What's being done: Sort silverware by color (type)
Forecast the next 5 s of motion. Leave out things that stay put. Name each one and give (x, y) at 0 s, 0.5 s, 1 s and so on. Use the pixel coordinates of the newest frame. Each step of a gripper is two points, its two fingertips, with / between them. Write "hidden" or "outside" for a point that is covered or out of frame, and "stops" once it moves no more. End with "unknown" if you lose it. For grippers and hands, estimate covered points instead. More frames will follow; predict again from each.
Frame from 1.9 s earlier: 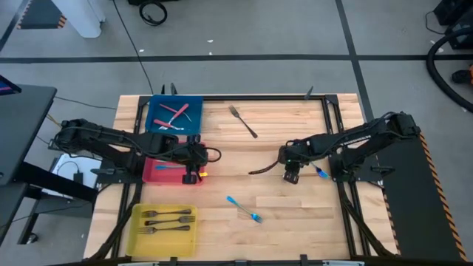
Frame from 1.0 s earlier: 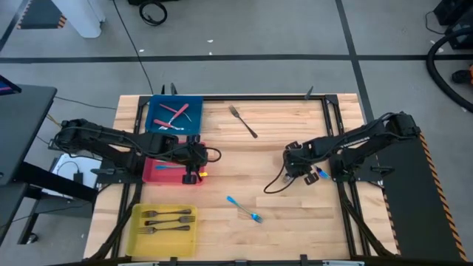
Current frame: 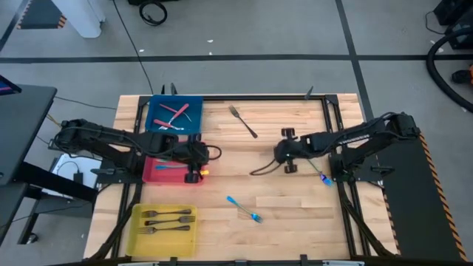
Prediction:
pink-handled fork: hidden hidden hidden hidden (280, 138) (271, 133) (260, 125) (254, 124) (251, 127) (248, 130) (246, 131)
robot's left gripper: (208, 159)/(208, 164) (209, 151)/(210, 156) (209, 150)/(210, 155) (209, 150)/(210, 155) (210, 150)/(210, 155) (213, 149)/(213, 154) (223, 130)/(224, 135) (236, 121)/(237, 126) (248, 127)/(248, 132) stops
robot's right gripper: (279, 152)/(279, 152) (279, 146)/(279, 145) (284, 148)/(284, 144) (284, 146)/(285, 143) (284, 148)/(285, 145) (278, 141)/(279, 140) (257, 126)/(257, 124) (257, 129)/(257, 127) (252, 133)/(253, 132) (246, 135)/(246, 134) (248, 134)/(248, 133)

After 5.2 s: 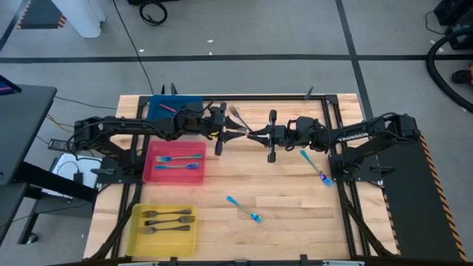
pink-handled fork: (245, 132) (245, 130) (245, 130) (245, 131) (245, 131) (245, 132) (245, 132) (244, 132) hidden hidden (177, 125)
robot's left gripper: (246, 130)/(246, 135) (245, 132)/(245, 137) (244, 131)/(244, 136) (246, 128)/(246, 133) (246, 127)/(246, 132) (246, 130)/(245, 135) (246, 131)/(246, 135) (246, 132)/(246, 133) (233, 119)/(233, 120) (196, 114)/(196, 116) (182, 116)/(183, 117)

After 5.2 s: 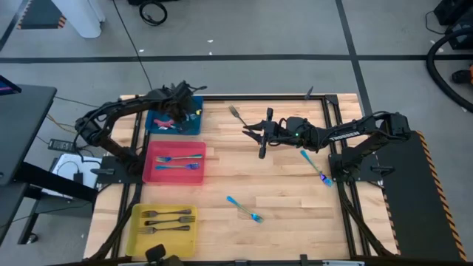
iridescent blue fork: (316, 168) (316, 168) (316, 168) (316, 168) (316, 168) (316, 168) (302, 162) (276, 147) (260, 133) (260, 129) (260, 125)
robot's left gripper: (182, 116)/(183, 119) (187, 120)/(188, 124) (198, 131)/(199, 136) (213, 147)/(213, 152) (219, 152)/(219, 157) (219, 151)/(219, 157) (224, 150)/(224, 155) (232, 140)/(234, 145) (248, 123)/(250, 128) (253, 122)/(254, 127) (255, 116)/(256, 121)
robot's right gripper: (242, 131)/(243, 127) (242, 132)/(243, 128) (261, 130)/(262, 127) (299, 158)/(302, 156) (315, 169)/(318, 167) (315, 169)/(317, 167) (307, 161)/(307, 161) (268, 148)/(268, 148) (261, 129)/(261, 128) (262, 125)/(262, 124) (260, 124)/(261, 124)

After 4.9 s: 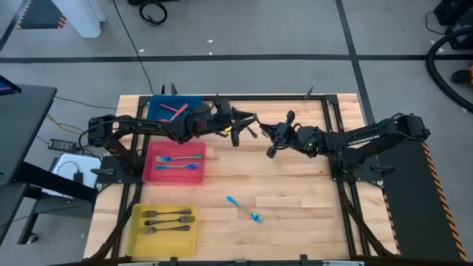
iridescent blue fork: (260, 125) (261, 124) (262, 123) (262, 123) (250, 131) (232, 144) (206, 166) (170, 199) (174, 188) (181, 169) (181, 167)
robot's left gripper: (253, 115)/(255, 120) (254, 119)/(256, 123) (257, 117)/(258, 122) (265, 114)/(266, 118) (265, 117)/(265, 117) (255, 125)/(255, 125) (214, 168)/(214, 168) (175, 202)/(175, 202) (174, 188)/(174, 189) (181, 162)/(181, 162) (173, 157)/(173, 159)
robot's right gripper: (260, 125)/(261, 125) (262, 122)/(262, 122) (261, 122)/(261, 122) (261, 123)/(262, 122) (261, 124)/(262, 123) (259, 127)/(261, 123) (259, 127)/(261, 124) (258, 133)/(260, 130) (257, 141)/(259, 138) stops

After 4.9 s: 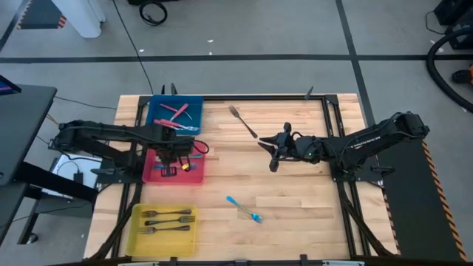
dark metal fork: (243, 122) (243, 122) (243, 122) (243, 122) (243, 122) (244, 121) (245, 122) (250, 119) (261, 110) (269, 112) (265, 135)
robot's left gripper: (172, 157)/(173, 159) (183, 151)/(183, 156) (209, 130)/(210, 135) (206, 126)/(208, 131) (204, 128)/(206, 132) (205, 128)/(206, 132) (204, 128)/(205, 132) (201, 131)/(202, 136) (202, 136)/(203, 140) (208, 140)/(210, 144) (218, 151)/(220, 155)
robot's right gripper: (258, 143)/(259, 139) (258, 129)/(260, 125) (250, 118)/(252, 115) (240, 115)/(242, 113) (240, 121)/(242, 118) (242, 123)/(244, 121) (243, 122)/(244, 122) (246, 120)/(246, 120) (256, 109)/(256, 109) (269, 107)/(270, 107) (268, 135)/(268, 135)

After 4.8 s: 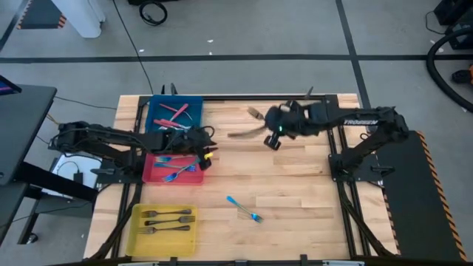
dark metal fork: (269, 123) (258, 153) (244, 174) (235, 176) (233, 168) (231, 164) (226, 164) (215, 170) (201, 178) (181, 188) (160, 199)
robot's left gripper: (217, 144)/(218, 148) (222, 160)/(222, 164) (226, 177)/(226, 182) (228, 173)/(228, 178) (229, 164)/(229, 168) (230, 156)/(230, 158) (230, 157)/(230, 157) (227, 167)/(227, 167) (206, 181)/(206, 182) (175, 212)/(175, 212) (163, 209)/(163, 209)
robot's right gripper: (270, 122)/(270, 122) (261, 153)/(261, 153) (240, 178)/(241, 177) (236, 175)/(236, 174) (231, 166)/(231, 166) (229, 164)/(230, 164) (228, 164)/(229, 162) (230, 168)/(232, 164) (237, 167)/(239, 163) (238, 163)/(240, 159) (237, 160)/(240, 156)

